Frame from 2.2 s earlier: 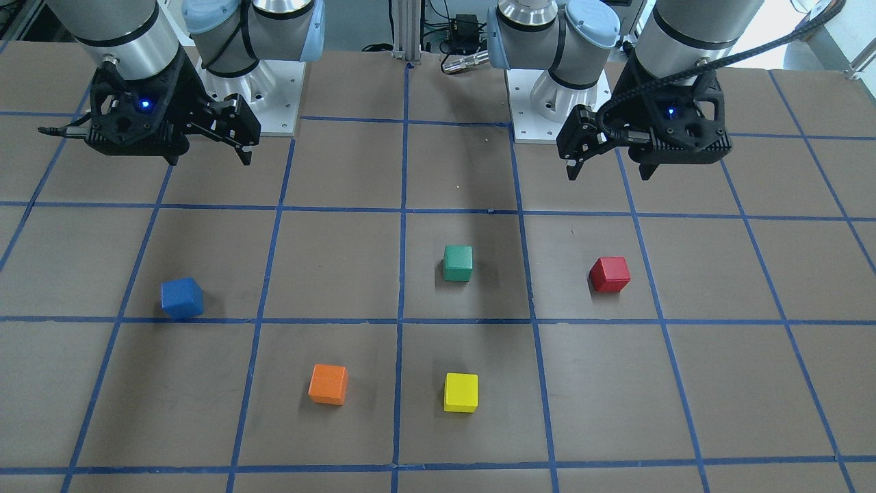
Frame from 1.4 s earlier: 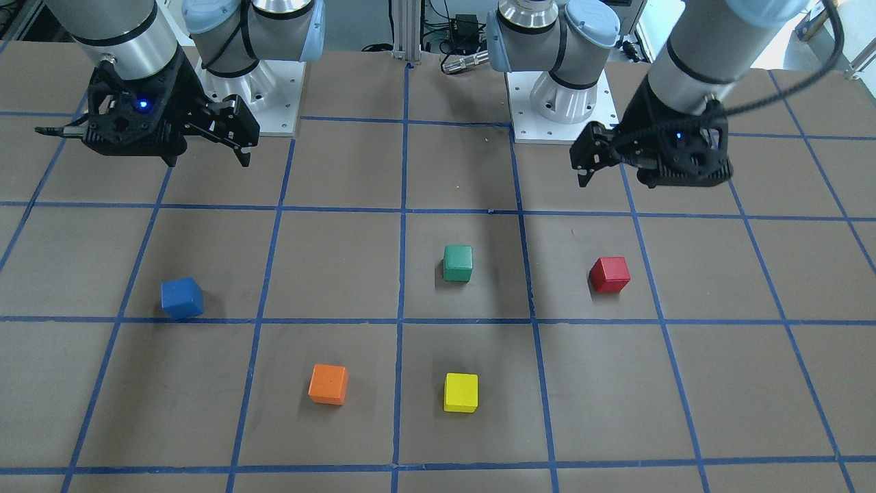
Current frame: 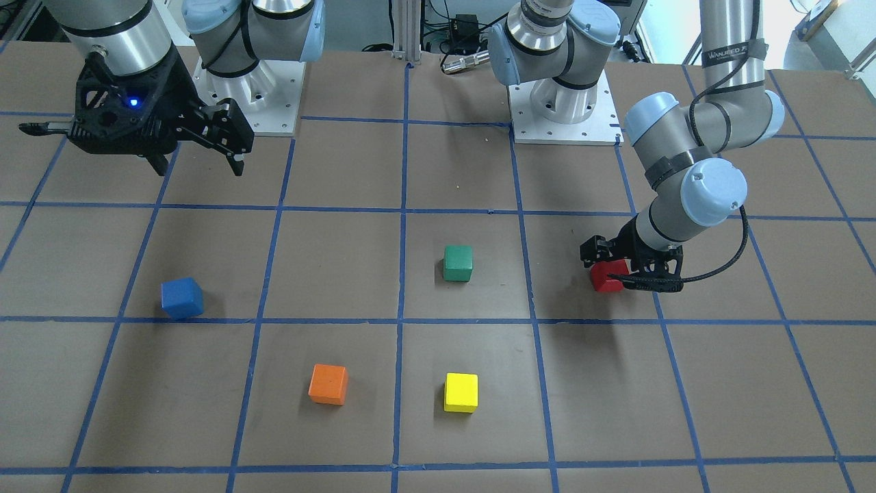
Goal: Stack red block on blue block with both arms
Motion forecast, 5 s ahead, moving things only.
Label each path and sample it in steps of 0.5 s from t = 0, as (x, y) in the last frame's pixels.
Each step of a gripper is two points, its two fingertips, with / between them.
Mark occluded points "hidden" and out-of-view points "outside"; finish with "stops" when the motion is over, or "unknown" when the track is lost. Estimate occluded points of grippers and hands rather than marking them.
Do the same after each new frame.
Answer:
red block: (610, 274) (610, 279) (539, 285) (460, 291) (423, 303) (407, 318) stops
robot's left gripper: (630, 268)/(587, 264) (621, 276)/(595, 275) (569, 291)/(540, 288) (466, 287)/(437, 283) (426, 313)/(396, 309) (420, 319)/(386, 314) (486, 322)/(431, 313) (590, 253)/(528, 246) (629, 199)/(564, 193) (637, 183)/(571, 181) (645, 168)/(578, 170)
robot's right gripper: (239, 172)/(169, 172) (240, 173)/(172, 173) (240, 172)/(171, 172) (238, 169)/(169, 168) (239, 168)/(171, 167) (238, 171)/(171, 170) (242, 180)/(176, 179) (252, 212)/(187, 209) (319, 267)/(259, 260) (381, 293)/(324, 287) (411, 312)/(358, 307)

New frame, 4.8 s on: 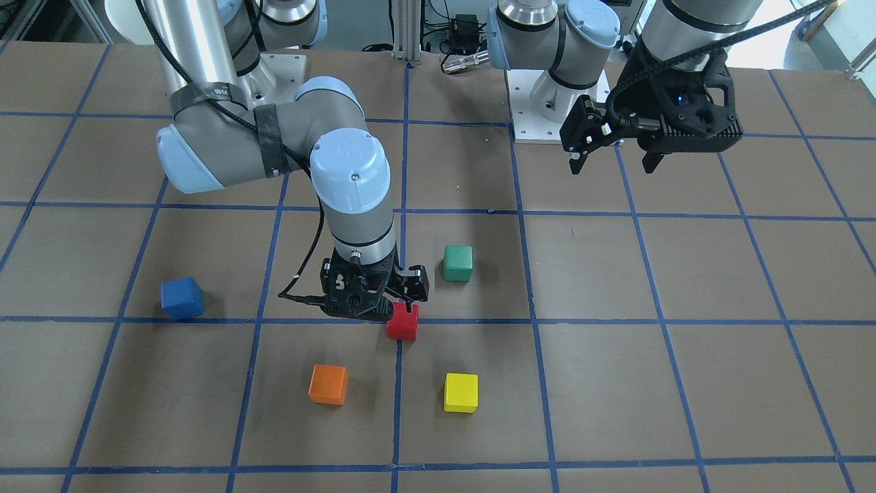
red block: (402, 322) (402, 322) (402, 322) (402, 322) (401, 323) (388, 323) (323, 316) (252, 305) (188, 293) (168, 291) (167, 295)
robot's right gripper: (406, 306)/(352, 301) (419, 321)/(367, 316) (428, 320)/(378, 316) (426, 322)/(378, 317) (417, 322)/(387, 319) (409, 323)/(379, 320) (346, 320)/(314, 315) (264, 296)/(229, 293) (202, 283)/(165, 287) (188, 289)/(153, 297) (187, 292)/(154, 299)

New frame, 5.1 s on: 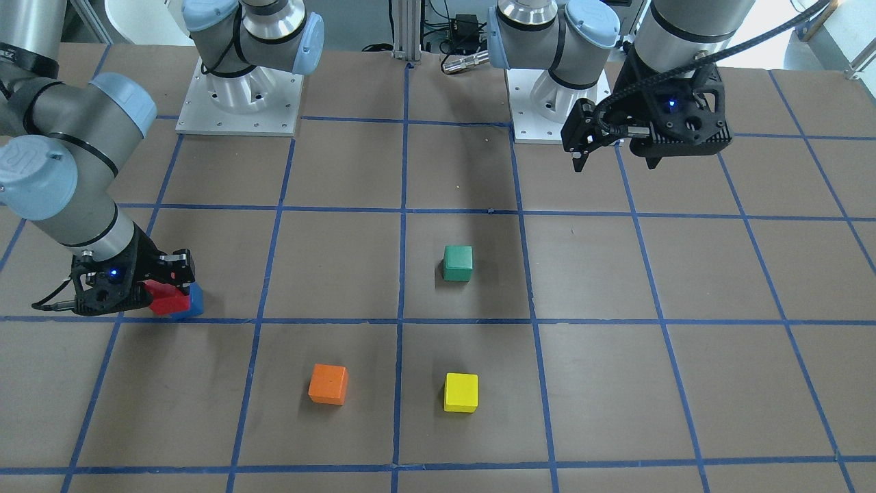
robot's right gripper: (186, 291)/(154, 297) (189, 287)/(156, 293) (192, 283)/(160, 288) (187, 280)/(155, 286) (190, 279)/(158, 285) (189, 281)/(157, 287) (190, 282)/(158, 287) (191, 282)/(153, 289) (187, 276)/(134, 284) (164, 227)/(99, 231) (199, 208)/(131, 208)

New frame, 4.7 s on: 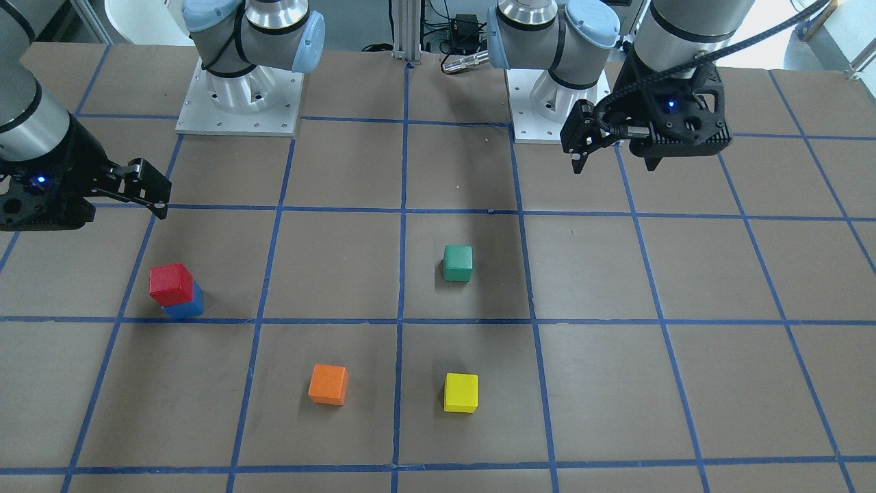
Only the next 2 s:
robot's right gripper: (166, 214)/(98, 216) (221, 205)/(153, 205) (228, 196)/(160, 195) (233, 190)/(165, 188) (233, 191)/(166, 188)

